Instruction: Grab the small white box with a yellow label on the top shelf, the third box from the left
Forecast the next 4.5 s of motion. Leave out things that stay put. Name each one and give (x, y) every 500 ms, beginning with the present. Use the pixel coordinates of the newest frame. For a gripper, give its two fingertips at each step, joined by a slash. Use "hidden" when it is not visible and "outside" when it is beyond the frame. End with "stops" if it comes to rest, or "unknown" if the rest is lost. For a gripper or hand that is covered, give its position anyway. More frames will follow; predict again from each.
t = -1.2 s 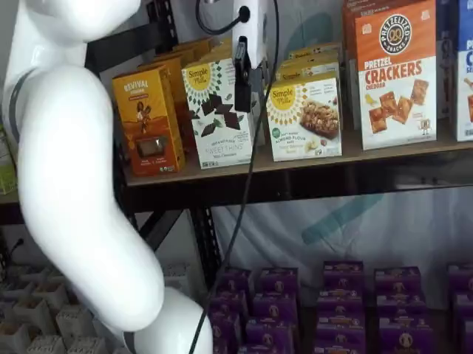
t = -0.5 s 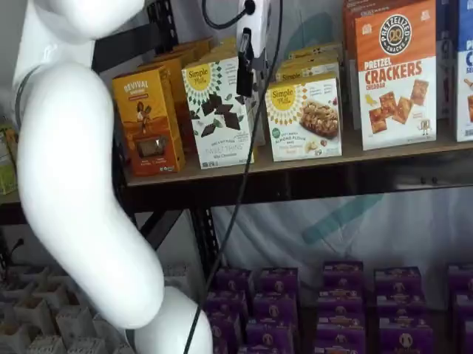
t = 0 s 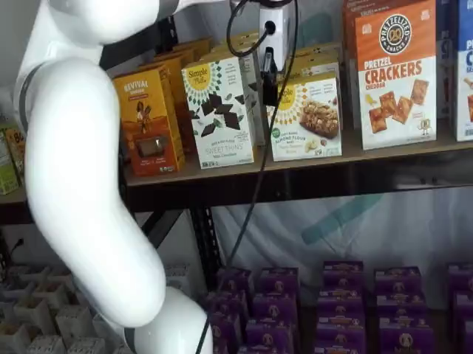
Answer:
white and yellow almond flour bars box: (304, 118) (304, 118) (304, 118) (304, 118) (304, 118) (304, 118) (304, 118) (303, 118) (298, 119) (292, 122)
gripper: (271, 103)/(279, 74) (285, 108)/(291, 84) (289, 115)/(294, 96) (288, 117)/(293, 97) (288, 117)/(292, 101) (289, 116)/(293, 100) (289, 116)/(292, 103) (289, 116)/(291, 105) (283, 115)/(286, 106) (277, 116)/(280, 107)

